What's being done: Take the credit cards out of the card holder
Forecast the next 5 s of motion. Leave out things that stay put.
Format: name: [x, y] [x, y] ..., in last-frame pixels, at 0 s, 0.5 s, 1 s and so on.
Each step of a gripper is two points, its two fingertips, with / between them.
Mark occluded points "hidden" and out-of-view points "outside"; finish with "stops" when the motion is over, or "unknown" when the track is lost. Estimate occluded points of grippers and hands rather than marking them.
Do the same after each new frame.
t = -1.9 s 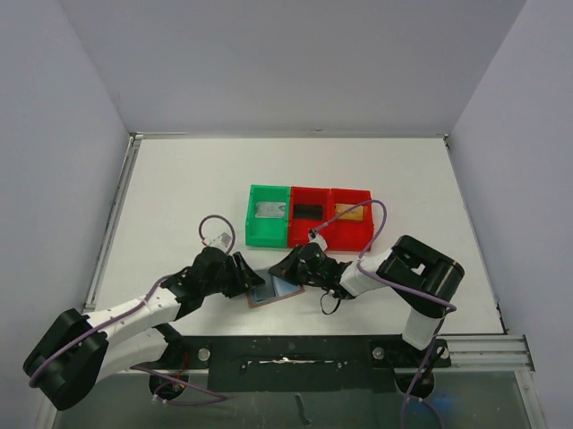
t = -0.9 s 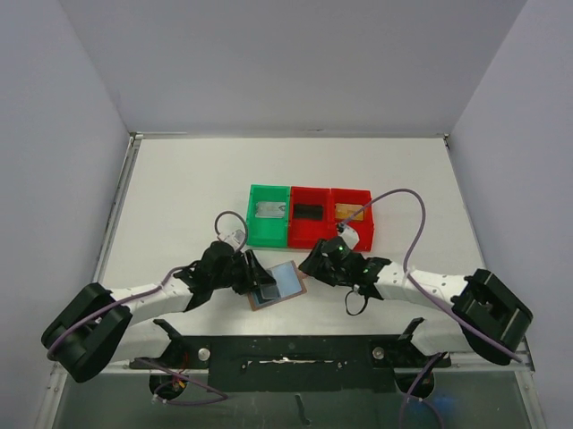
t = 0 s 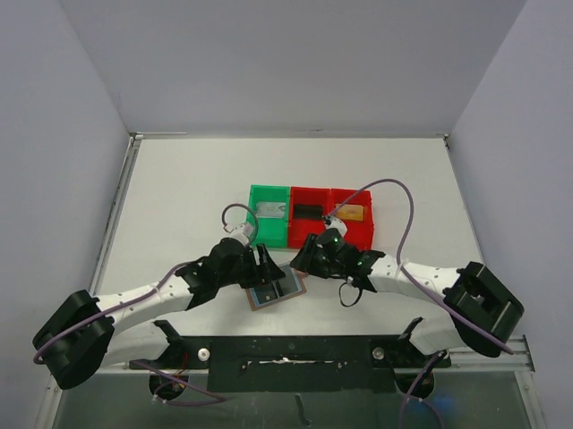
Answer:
brown card holder: [275, 286] [270, 289] [264, 292] [263, 293] [262, 294] [261, 295] [261, 295] [261, 295] [263, 295] stops
black credit card: [283, 283] [279, 286] [276, 291] [275, 292] stops
black credit card: [264, 290] [259, 292] [253, 294] [252, 294] [251, 295] [250, 297] [250, 297] [250, 297] [251, 294] stops
robot's left gripper: [270, 277]/[284, 274] [266, 279]/[279, 276] [263, 281]/[275, 278] [262, 292]/[272, 288] [266, 295]/[272, 292] [265, 294]/[267, 293] [265, 295]/[266, 294] [266, 297]/[269, 294] [266, 295]/[266, 295] [263, 293]/[263, 293] [266, 297]/[266, 297]
robot's right gripper: [292, 265]/[301, 268] [285, 272]/[289, 274] [282, 281]/[284, 282] [283, 283]/[285, 284] [281, 283]/[283, 284] [281, 284]/[282, 285] [282, 285]/[282, 285] [282, 285]/[282, 285] [282, 285]/[282, 285] [291, 291]/[291, 291] [280, 282]/[283, 283]

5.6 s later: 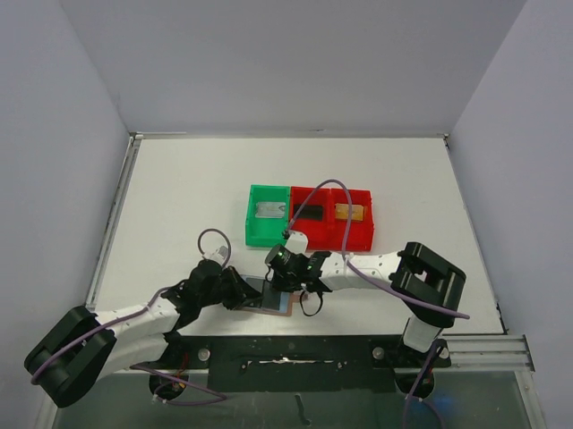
black credit card: [270, 295] [268, 294] [267, 293] [266, 292] [267, 292] [271, 293] [273, 293] [272, 293] [267, 285] [265, 276] [275, 269]
robot's left gripper: [263, 296]/[263, 296] [260, 293]/[260, 293] [258, 291]/[258, 291] [258, 291]/[258, 291] [258, 292]/[258, 292] [262, 294]/[263, 293] [266, 294]/[267, 293] [267, 293]/[267, 293] [257, 283]/[257, 283] [258, 276]/[258, 276] [270, 270]/[270, 270]
robot's right gripper: [271, 285]/[273, 285] [278, 287]/[279, 287] [279, 286]/[279, 286] [284, 286]/[287, 286] [272, 286]/[276, 287] [277, 289]/[280, 290] [280, 290]/[281, 290] [280, 290]/[281, 290] [286, 287]/[287, 288] [288, 264]/[308, 271] [302, 265]/[317, 270]

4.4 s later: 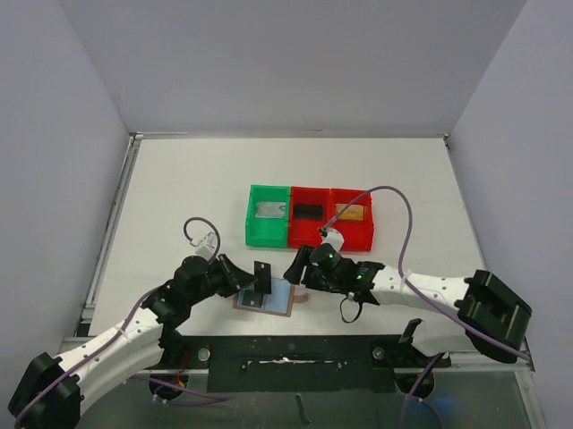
black credit card: [262, 278] [273, 271] [281, 266] [280, 264] [282, 264] [282, 263] [284, 262] [292, 256] [301, 238] [309, 222] hidden
robot's left gripper: [257, 278]/[257, 278] [267, 271]/[267, 271] [275, 265]/[275, 265] [273, 264]/[273, 264] [275, 265]/[275, 265] [275, 264]/[275, 264] [274, 266]/[275, 266] [263, 265]/[272, 263] [242, 256]/[258, 253] [214, 247]/[238, 247] [199, 238]/[224, 236]
robot's right gripper: [285, 275]/[301, 279] [303, 266]/[320, 271] [293, 269]/[303, 271] [283, 265]/[291, 266] [287, 265]/[289, 265] [286, 265]/[287, 265] [287, 265]/[287, 265] [297, 260]/[297, 260] [304, 240]/[304, 240] [312, 220]/[312, 220] [312, 208]/[312, 208]

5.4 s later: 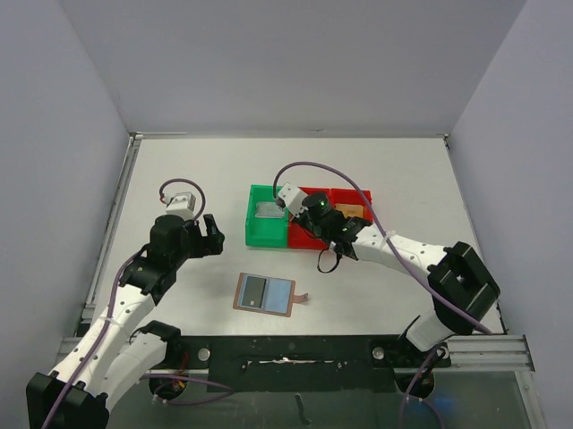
robot's left gripper: [198, 237]/[223, 236] [196, 235]/[221, 234] [196, 235]/[221, 234] [196, 235]/[221, 234] [197, 234]/[222, 234] [198, 234]/[223, 234] [202, 235]/[226, 236] [217, 251]/[237, 248] [230, 272]/[246, 265] [235, 278]/[246, 272] [245, 287]/[251, 284]
robot's right gripper: [311, 213]/[311, 213] [314, 210]/[314, 210] [311, 207]/[311, 207] [311, 209]/[312, 205] [314, 213]/[316, 205] [310, 206]/[315, 196] [316, 182]/[342, 172] [283, 253]/[299, 251] [261, 283]/[273, 284] [258, 285]/[266, 287] [262, 283]/[268, 285]

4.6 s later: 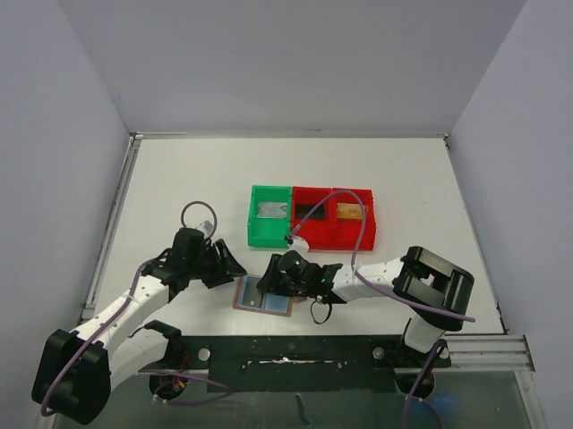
robot's left gripper: [236, 278]/[246, 273] [246, 288]/[252, 285] [246, 291]/[252, 289] stops

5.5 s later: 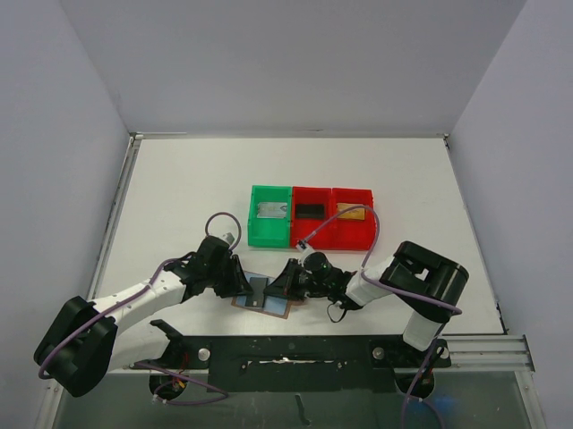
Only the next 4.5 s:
black credit card: [256, 292] [261, 294] [266, 295] [259, 292] [259, 291] [260, 291] [260, 291] [261, 291] [262, 291] [272, 284]

